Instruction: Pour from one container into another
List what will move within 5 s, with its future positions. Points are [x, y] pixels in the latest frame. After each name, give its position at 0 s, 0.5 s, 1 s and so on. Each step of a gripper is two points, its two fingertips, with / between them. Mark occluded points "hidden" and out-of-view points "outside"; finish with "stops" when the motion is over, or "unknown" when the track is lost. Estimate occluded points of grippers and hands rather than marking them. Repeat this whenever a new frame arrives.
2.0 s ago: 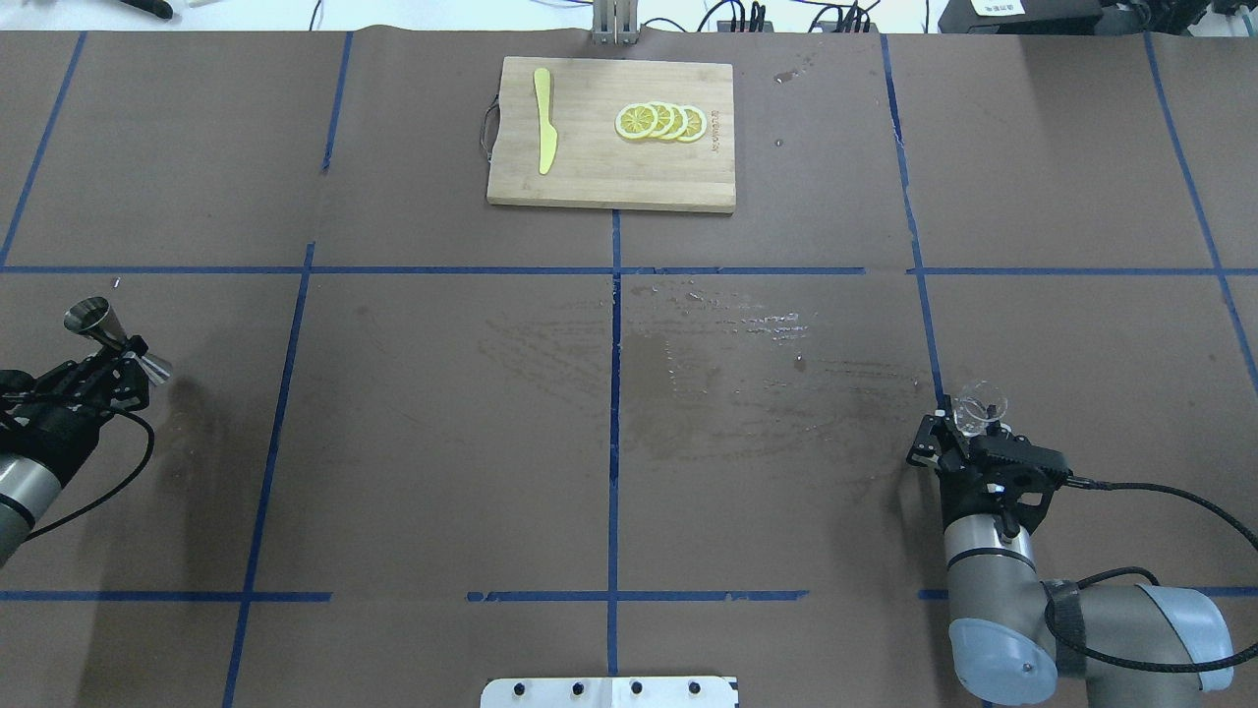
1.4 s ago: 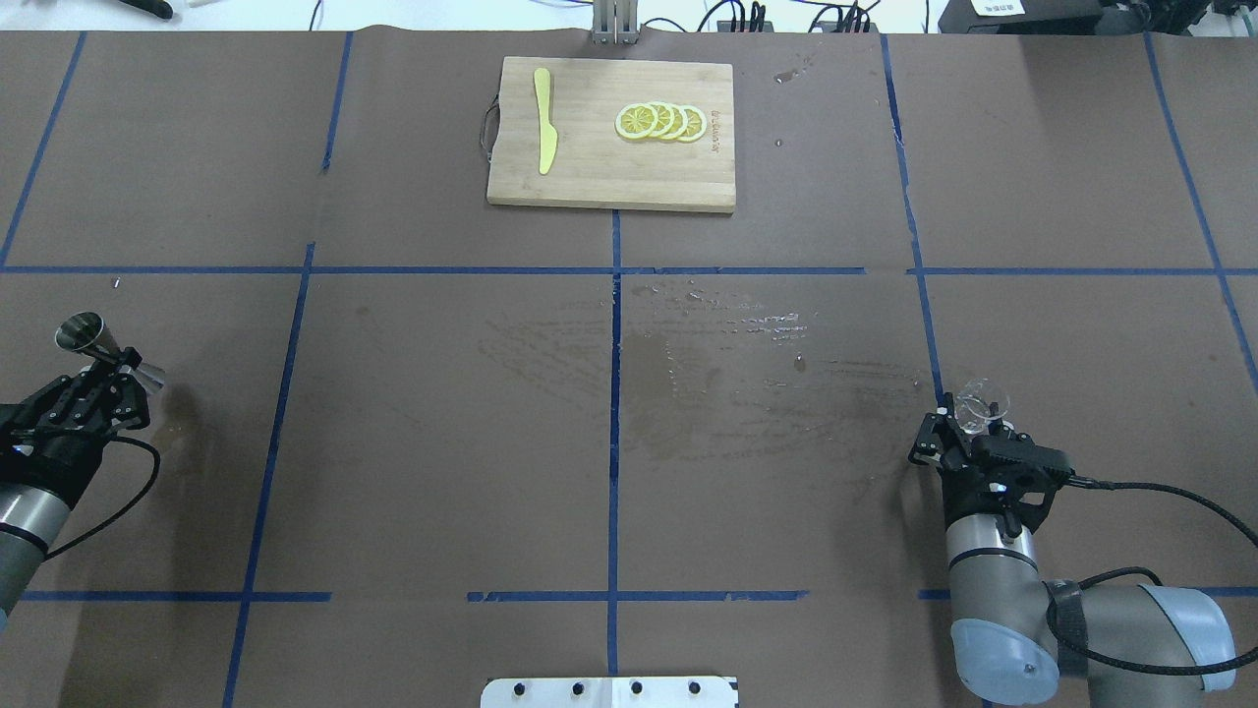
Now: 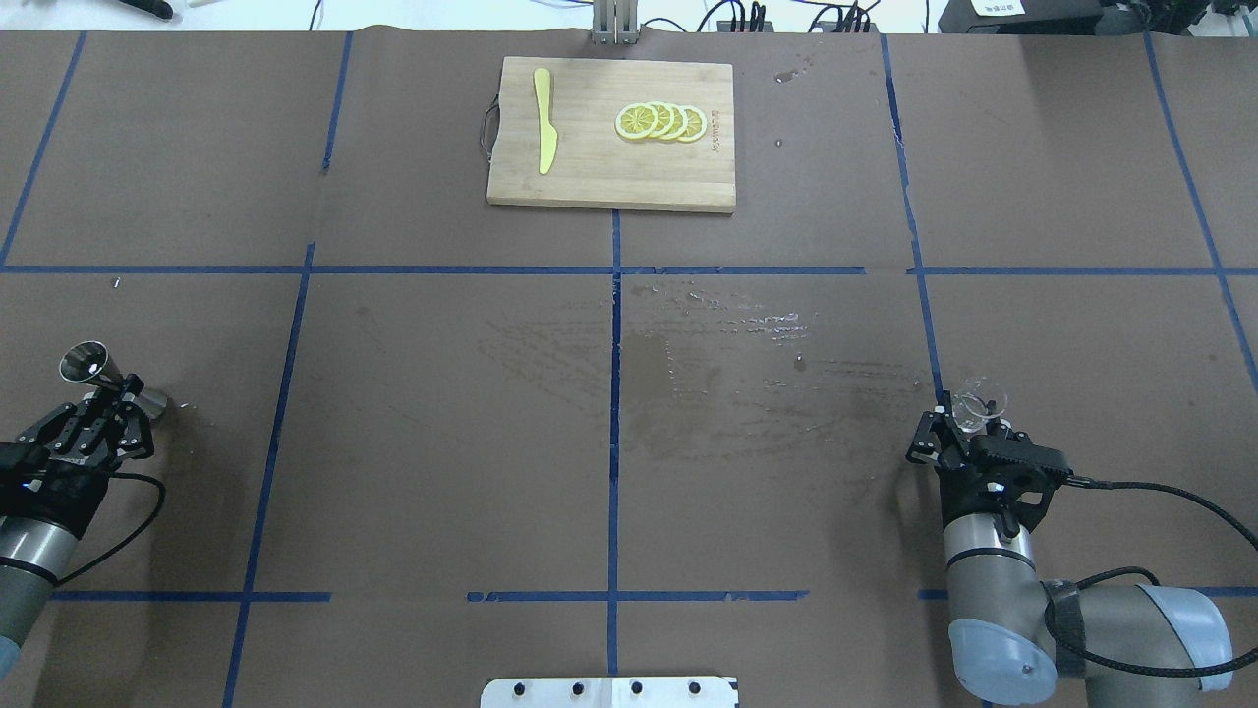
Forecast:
robot's left gripper: [122, 376]/[138, 376] [127, 381]/[144, 382] [125, 386]/[154, 387] [108, 393]/[172, 397] [117, 411]/[187, 417] [81, 431]/[152, 440] [31, 477]/[102, 491] outside/[14, 469] outside outside outside

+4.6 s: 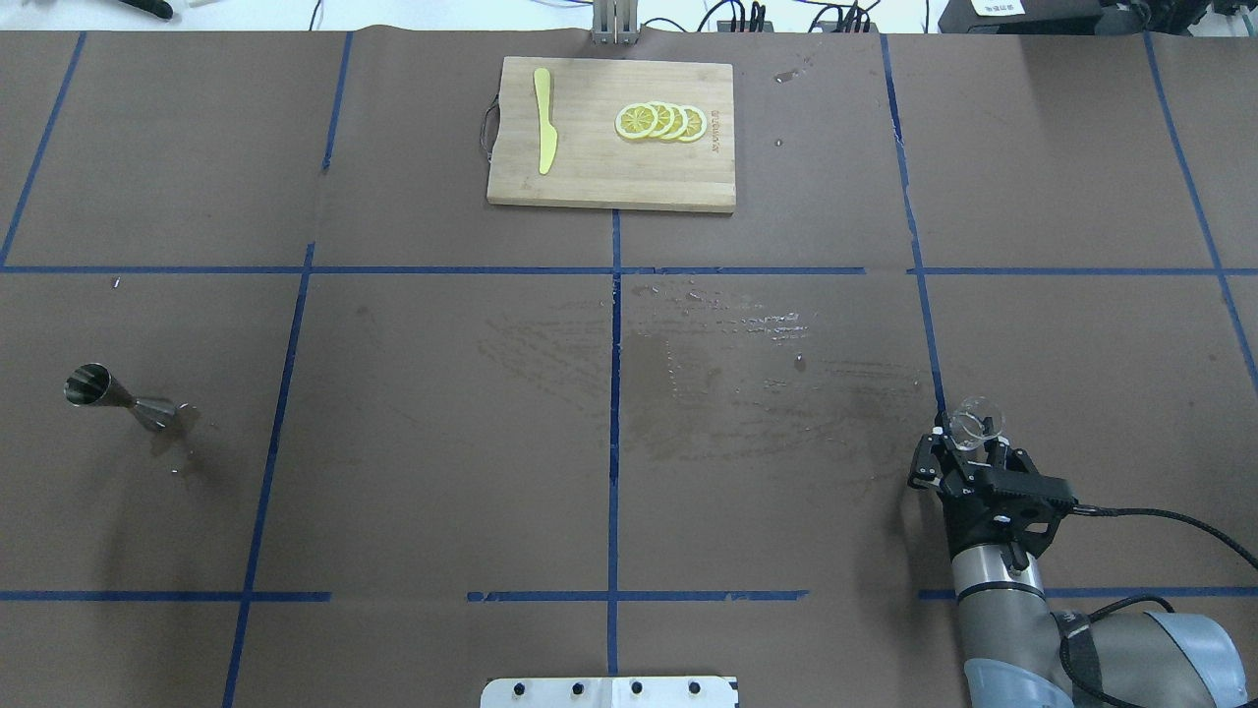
robot's right gripper: [948, 414]/[990, 421] [953, 420]/[995, 427] [961, 423]/[1003, 429] [950, 427]/[1016, 437] [940, 445]/[1021, 453] [968, 467]/[1057, 469] [981, 454]/[1072, 446] [1037, 400]/[1128, 384] [1150, 347]/[1239, 320] outside outside

